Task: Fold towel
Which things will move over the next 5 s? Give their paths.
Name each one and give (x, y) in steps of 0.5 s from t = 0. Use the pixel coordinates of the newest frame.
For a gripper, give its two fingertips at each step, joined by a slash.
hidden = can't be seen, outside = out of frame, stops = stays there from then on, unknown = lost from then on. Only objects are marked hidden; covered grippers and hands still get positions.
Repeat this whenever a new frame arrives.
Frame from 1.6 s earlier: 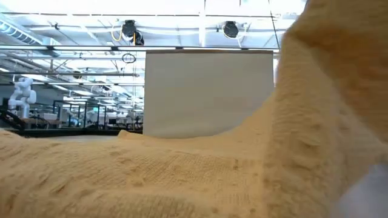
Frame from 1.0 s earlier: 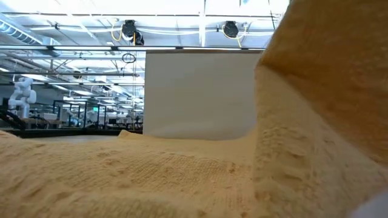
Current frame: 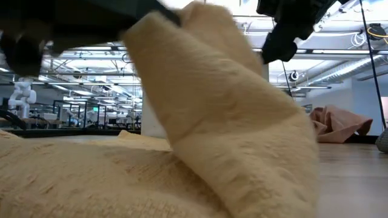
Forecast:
yellow woven towel: (182, 148) (179, 148) (176, 148) (173, 145) (179, 145) (179, 145) (181, 154) stops
left gripper: (179, 22)/(173, 29) (163, 37)/(157, 45) (147, 52)/(141, 62) (117, 29)/(103, 62) (147, 65)/(112, 96) (130, 58)/(108, 88) (130, 59)/(125, 104) (100, 29)/(112, 91) (126, 35)/(129, 85) (177, 67)/(167, 102) (216, 78)/(199, 103)
right gripper: (256, 68)/(264, 64) (257, 81)/(270, 85) (259, 95)/(276, 107) (253, 108)/(270, 116) (242, 96)/(250, 102) (223, 94)/(233, 104) (206, 74)/(221, 80) (205, 60)/(226, 63) (255, 37)/(276, 39) (267, 65)/(286, 81) (260, 71)/(278, 92)

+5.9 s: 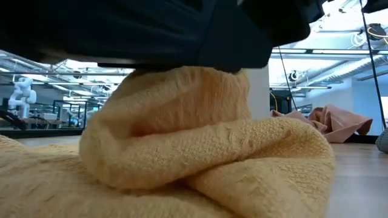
yellow woven towel: (179, 156) (179, 157) (179, 159) (178, 160) (178, 162) (176, 161) (178, 154) (191, 148) (199, 145) (190, 144) (181, 143)
left gripper: (266, 58)/(239, 65) (226, 61)/(210, 66) (187, 64)/(181, 67) (204, 85)/(202, 84) (220, 107)/(224, 101) (194, 100)/(201, 94) (190, 54)/(197, 50) outside outside outside (129, 12)/(139, 10)
right gripper: (267, 12)/(285, 21) (289, 44)/(308, 48) (312, 75)/(332, 74) (336, 82)/(350, 82) (361, 88)/(369, 90) (375, 63)/(384, 64) (354, 62)/(367, 60) outside outside outside outside

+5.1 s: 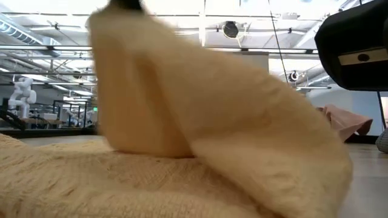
yellow woven towel: (179, 142) (170, 154) (167, 148) (164, 154) (161, 151) (163, 155) (164, 156) (164, 156) (164, 158) (169, 160) (189, 146)
left gripper: (129, 12)/(139, 10) (112, 84)/(124, 79) (97, 59)/(104, 53) (76, 91)/(86, 87) (66, 66)/(74, 53) (51, 19)/(63, 13) (50, 101)/(107, 59) (88, 165)/(154, 108) (135, 174)/(165, 134) (154, 182)/(176, 152) (237, 105)/(248, 93)

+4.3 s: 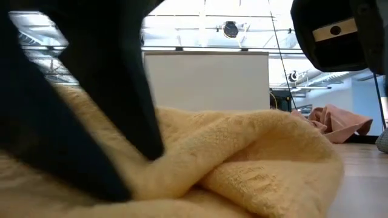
yellow woven towel: (165, 160) (176, 159) (209, 127) (221, 124) (219, 129) (217, 134) (215, 139) (215, 141) (215, 144) (213, 148) (212, 151)
left gripper: (124, 197)/(156, 156) (199, 159)/(207, 145) (294, 25)/(309, 15) outside outside outside (312, 87)/(322, 82) (302, 94)/(311, 89) (295, 100)/(303, 96) (288, 107)/(296, 102) (282, 114)/(289, 109)
right gripper: outside (383, 112)/(387, 115) outside outside outside outside outside (361, 142)/(373, 136) outside outside outside

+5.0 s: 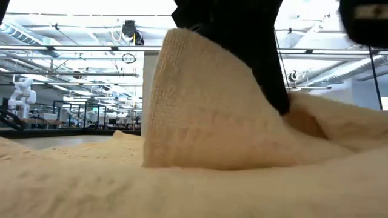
yellow woven towel: (212, 151) (215, 151) (219, 148) (216, 143) (217, 132) (227, 123) (218, 118) (194, 112) stops
left gripper: (282, 114)/(289, 109) (284, 113)/(290, 108) (284, 109)/(290, 103) (287, 107)/(295, 101) (339, 107)/(344, 96) outside outside outside outside outside outside

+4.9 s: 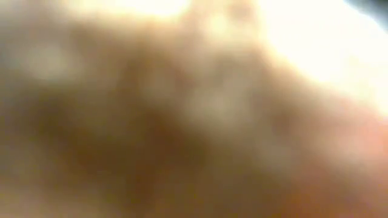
yellow woven towel: (194, 112) (194, 112) (194, 112) (194, 112) (194, 112) (194, 112) (194, 112) (193, 113) (188, 116) (185, 122) (186, 132)

